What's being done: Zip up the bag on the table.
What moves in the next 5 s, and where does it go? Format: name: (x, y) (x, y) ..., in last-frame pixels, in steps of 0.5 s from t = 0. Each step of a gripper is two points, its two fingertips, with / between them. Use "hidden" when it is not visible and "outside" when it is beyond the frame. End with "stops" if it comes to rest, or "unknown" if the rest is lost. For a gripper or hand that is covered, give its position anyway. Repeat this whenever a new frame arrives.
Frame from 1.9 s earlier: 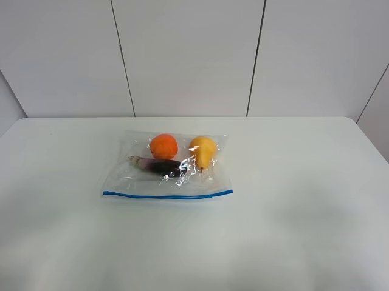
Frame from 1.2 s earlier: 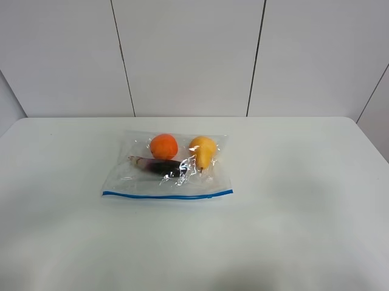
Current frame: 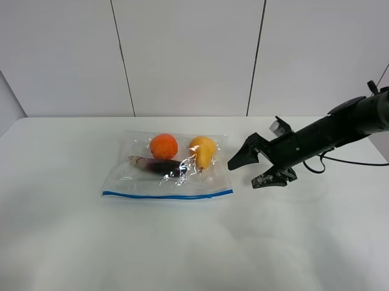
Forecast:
clear zip bag with fruit: (168, 166) (168, 166) (168, 166) (168, 166) (168, 166) (168, 166) (168, 166) (168, 160) (170, 151) (171, 145) (171, 144)
right gripper: (229, 167)/(252, 185) (212, 181)/(234, 194) (216, 186)/(230, 193) (216, 186)/(230, 194) (215, 187)/(228, 195) (214, 191)/(224, 198) (217, 193)/(221, 196) (216, 181)/(218, 184) (213, 167)/(215, 170) (210, 158)/(213, 161) (211, 157)/(213, 161)

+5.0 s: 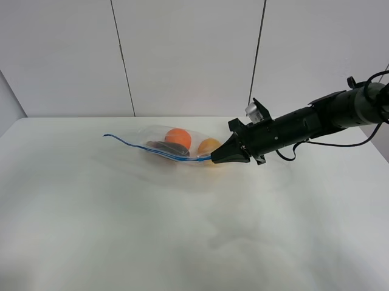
clear zip bag with fruit: (171, 144) (171, 144) (172, 143) (173, 143) (173, 143) (173, 143) (173, 143) (173, 143) (175, 142) (179, 140) (181, 139)
left gripper: outside (32, 110)/(13, 64) (67, 124)/(52, 77) (135, 149)/(128, 100) (192, 171)/(190, 131) (205, 166)/(204, 145) (203, 159)/(203, 156) (203, 157)/(203, 155) (202, 154)/(202, 152) (198, 149)/(198, 146) (187, 142)/(187, 139)

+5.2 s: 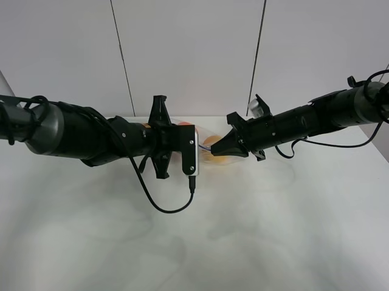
clear zip bag with fruit: (181, 139) (181, 139) (177, 139) (174, 139) (173, 140) stops
left gripper: (181, 139)/(181, 136) (155, 129)/(155, 126) (131, 125)/(131, 122) (119, 125)/(119, 123) (107, 123)/(106, 120) (94, 121)/(93, 117) (88, 117)/(87, 112) (82, 124)/(72, 121) (67, 148)/(31, 153) (47, 158)/(16, 163) (19, 162)/(0, 169)

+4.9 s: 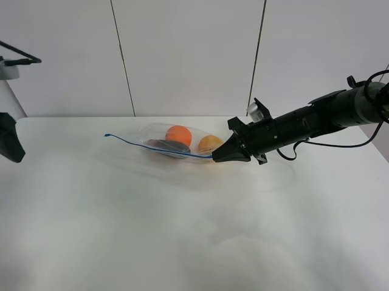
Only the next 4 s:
clear zip bag with fruit: (172, 142) (172, 142) (172, 142) (172, 143) (173, 163) (173, 167) stops
right gripper: (212, 156)/(214, 160) (212, 156)/(214, 160) (212, 156)/(214, 160) (213, 156)/(216, 160) (218, 152)/(243, 162) (264, 143)/(299, 143) (304, 167)/(339, 167) (336, 211)/(367, 217) (360, 244)/(388, 255)

